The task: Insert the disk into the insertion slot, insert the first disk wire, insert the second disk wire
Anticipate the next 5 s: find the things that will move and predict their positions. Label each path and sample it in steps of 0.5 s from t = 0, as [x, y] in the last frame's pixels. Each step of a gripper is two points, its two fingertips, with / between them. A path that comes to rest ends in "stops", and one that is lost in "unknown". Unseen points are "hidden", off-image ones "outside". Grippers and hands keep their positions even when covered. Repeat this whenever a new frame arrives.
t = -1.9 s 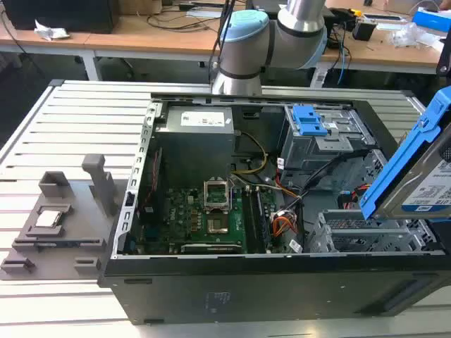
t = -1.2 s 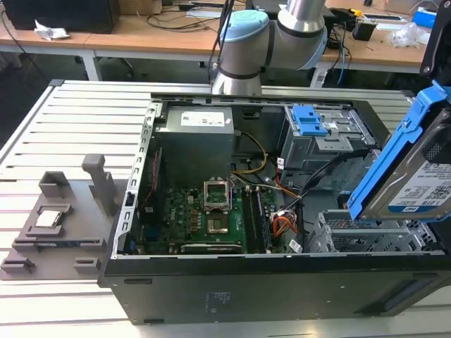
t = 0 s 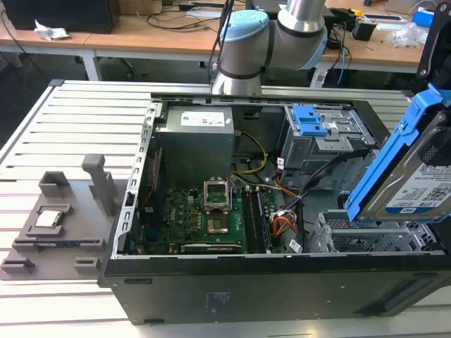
hard drive in blue caddy: [412, 167] [411, 168] [411, 169] [410, 170] [410, 170] [409, 171] [409, 172] [407, 175] [406, 173] [405, 168] [403, 163]
gripper: [419, 135]/[435, 155] [418, 136]/[435, 156] [418, 137]/[434, 157] [417, 138]/[433, 158] [416, 139]/[432, 160] [415, 141]/[431, 161] [414, 142]/[429, 162] [411, 147]/[426, 167] [409, 146]/[424, 165] [405, 140]/[420, 158] [403, 135]/[416, 153]

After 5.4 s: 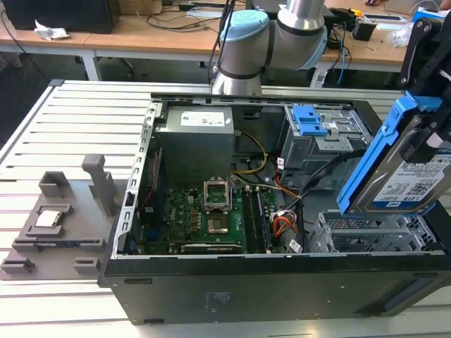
hard drive in blue caddy: [402, 159] [402, 160] [401, 162] [400, 163] [399, 165] [398, 167] [396, 170] [395, 172] [393, 174] [391, 176] [389, 178]
gripper: [402, 136]/[415, 154] [401, 138]/[414, 155] [400, 139]/[413, 157] [399, 141]/[412, 159] [397, 143]/[410, 161] [395, 146]/[408, 164] [393, 150]/[405, 168] [392, 152]/[404, 170] [389, 153]/[401, 170] [387, 156]/[398, 173] [385, 158]/[396, 175]

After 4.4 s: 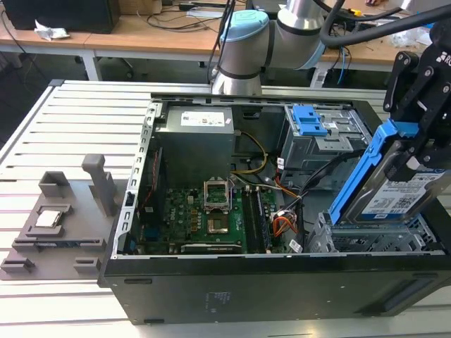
hard drive in blue caddy: [392, 175] [390, 178] [388, 180] [385, 182] [381, 188] [377, 193] [374, 197] [373, 199] [367, 212] [359, 227] [358, 230]
gripper: [387, 155]/[399, 173] [385, 158]/[397, 175] [383, 158]/[394, 175] [380, 162]/[390, 179] [375, 168]/[385, 186] [371, 175]/[381, 192] [368, 181]/[377, 198] [366, 183]/[375, 200] [366, 183]/[375, 200] [365, 181]/[376, 202] [370, 192]/[370, 192]

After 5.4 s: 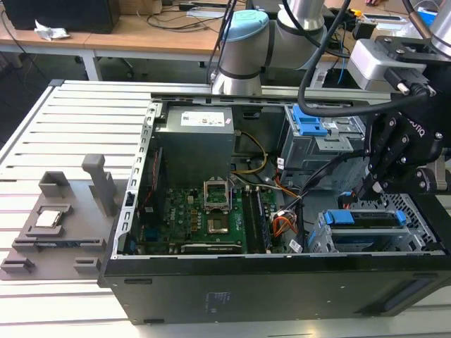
gripper: [370, 192]/[370, 192] [370, 192]/[370, 192] [373, 192]/[373, 192] [380, 192]/[380, 192] [384, 192]/[385, 192] [388, 187]/[389, 188] [387, 176]/[387, 176] [387, 171]/[387, 171] [387, 168]/[387, 168] [387, 167]/[387, 168] [392, 170]/[392, 170]

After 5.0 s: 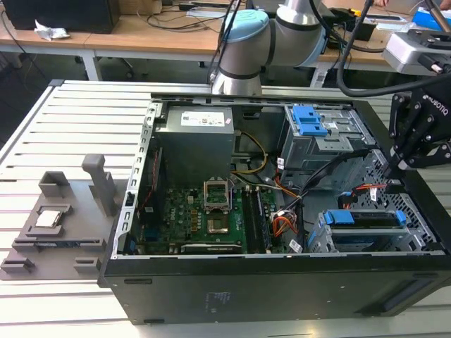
gripper: [392, 170]/[392, 170] [398, 173]/[398, 174] [398, 175]/[399, 175] [397, 173]/[400, 177] [394, 169]/[405, 182] [394, 172]/[407, 185] [393, 175]/[406, 188] [390, 178]/[403, 190] [390, 178]/[403, 191] [392, 180]/[401, 189] [394, 183]/[398, 186]

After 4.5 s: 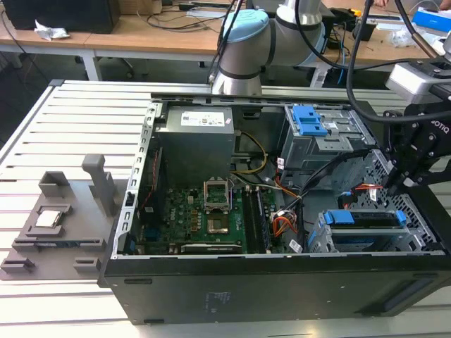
multicolored power cable with black connector: [370, 190] [366, 189] [362, 189] [358, 188] [356, 192] [355, 194] [356, 194] [357, 195] [361, 197] [363, 198] [363, 199]
gripper: [392, 180]/[401, 189] [394, 183]/[398, 186] [393, 183]/[397, 187] [380, 184]/[384, 187] [376, 189]/[380, 193] [377, 194]/[381, 198] [376, 195]/[379, 199] [375, 195]/[378, 199] [380, 195]/[383, 199] [382, 199]/[384, 203] [383, 201]/[385, 204]

